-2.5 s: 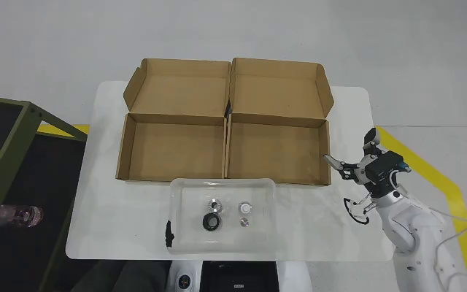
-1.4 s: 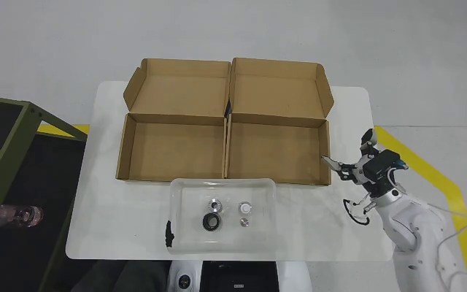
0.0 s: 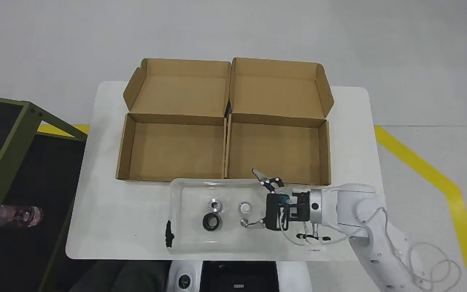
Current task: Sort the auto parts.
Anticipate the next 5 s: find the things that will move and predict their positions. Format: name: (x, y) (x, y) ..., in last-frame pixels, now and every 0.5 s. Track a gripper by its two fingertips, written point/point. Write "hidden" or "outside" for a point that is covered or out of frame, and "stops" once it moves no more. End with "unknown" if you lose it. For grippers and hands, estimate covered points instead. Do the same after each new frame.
white plastic bottle: (245, 208) (245, 208) (245, 208) (244, 207) (242, 202) (239, 191) (257, 165) (267, 144) (255, 137) (248, 135) (246, 135)
robot's right gripper: (247, 229)/(251, 172) (246, 235)/(248, 181) (243, 231)/(245, 189) (240, 214)/(241, 199) (237, 210)/(238, 195) (235, 198)/(237, 181) (254, 171)/(257, 155) (264, 147)/(270, 132) (250, 141)/(255, 128) (244, 137)/(248, 125) (238, 146)/(249, 117)

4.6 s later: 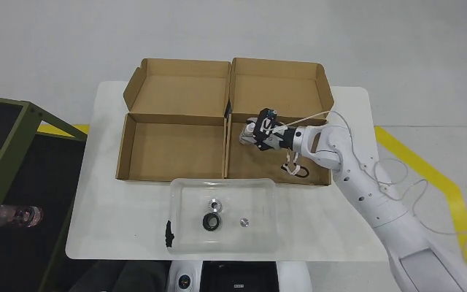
small silver-capped vial: (244, 222) (244, 222) (244, 222) (244, 222) (244, 222) hidden hidden (244, 222) (244, 222) (244, 214) (243, 200)
robot's right gripper: (243, 137)/(247, 125) (237, 149)/(250, 113) (239, 163)/(250, 115) (247, 195)/(251, 140) (246, 224)/(247, 170) (244, 234)/(244, 182) (245, 246)/(242, 195) (245, 240)/(242, 203) (242, 229)/(241, 216) (235, 220)/(235, 214) (235, 209)/(234, 203)

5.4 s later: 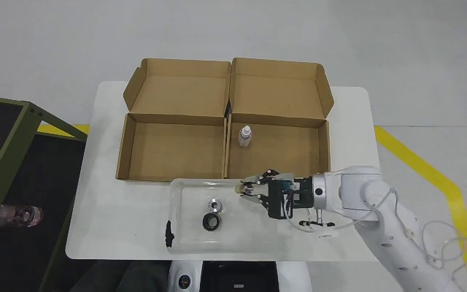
small silver-capped vial: (243, 189) (253, 172) (270, 148) (265, 143) (265, 139) (266, 142) (263, 143) stops
robot's right gripper: (241, 192)/(241, 186) (252, 175)/(253, 168) (268, 150)/(269, 144) (261, 145)/(262, 140) (261, 141)/(262, 136) (262, 144)/(264, 140) (258, 146)/(262, 137) (257, 144)/(264, 127) (247, 166)/(252, 144) (221, 199)/(222, 176) (216, 208)/(216, 188)

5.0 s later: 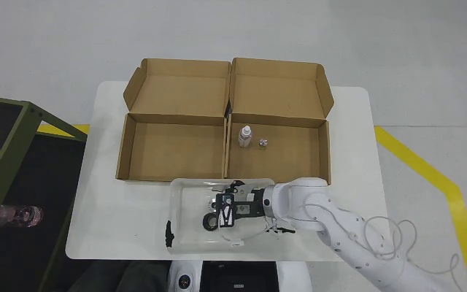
silver metal cylinder: (215, 206) (215, 206) (215, 206) (214, 206) (212, 205) (211, 204) (207, 204) (204, 201) (211, 188) (216, 173) (216, 158)
robot's right gripper: (216, 208)/(216, 188) (220, 209)/(221, 190) (219, 213)/(219, 194) (216, 214)/(216, 194) (212, 216)/(211, 195) (211, 212)/(211, 199) (203, 211)/(203, 197) (200, 209)/(201, 193) (206, 196)/(207, 179) (210, 183)/(213, 167) (210, 159)/(214, 144)

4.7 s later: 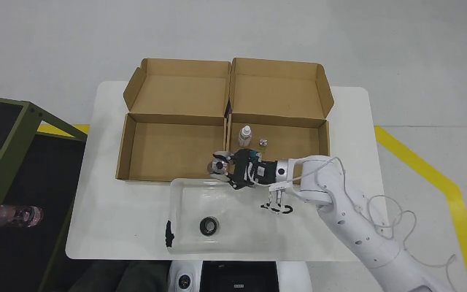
silver metal cylinder: (217, 166) (215, 153) (213, 142) hidden hidden (206, 140) (207, 140) hidden hidden hidden (207, 140)
robot's right gripper: (211, 173)/(214, 158) (210, 152)/(215, 138) (207, 146)/(211, 133) (202, 144)/(206, 131) (199, 145)/(201, 133) (201, 146)/(203, 134) (201, 149)/(203, 131) (188, 155)/(191, 133) (184, 179)/(185, 154) (189, 208)/(188, 182) (196, 235)/(193, 209)

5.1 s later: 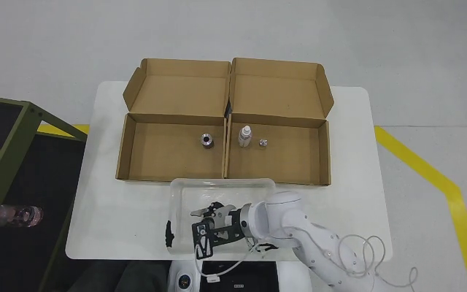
black ring bearing: (209, 226) (209, 226) (208, 226) (204, 219) (201, 210) (201, 196) (202, 180) (203, 161) (202, 148) (201, 151) (201, 153)
robot's right gripper: (199, 236)/(196, 210) (207, 241)/(203, 215) (207, 241)/(203, 213) (202, 230)/(198, 208) (197, 223)/(195, 200) (198, 208)/(198, 184) (197, 194)/(198, 169) (198, 173)/(200, 148) (197, 159)/(199, 137) (195, 161)/(198, 140) (196, 165)/(198, 145)

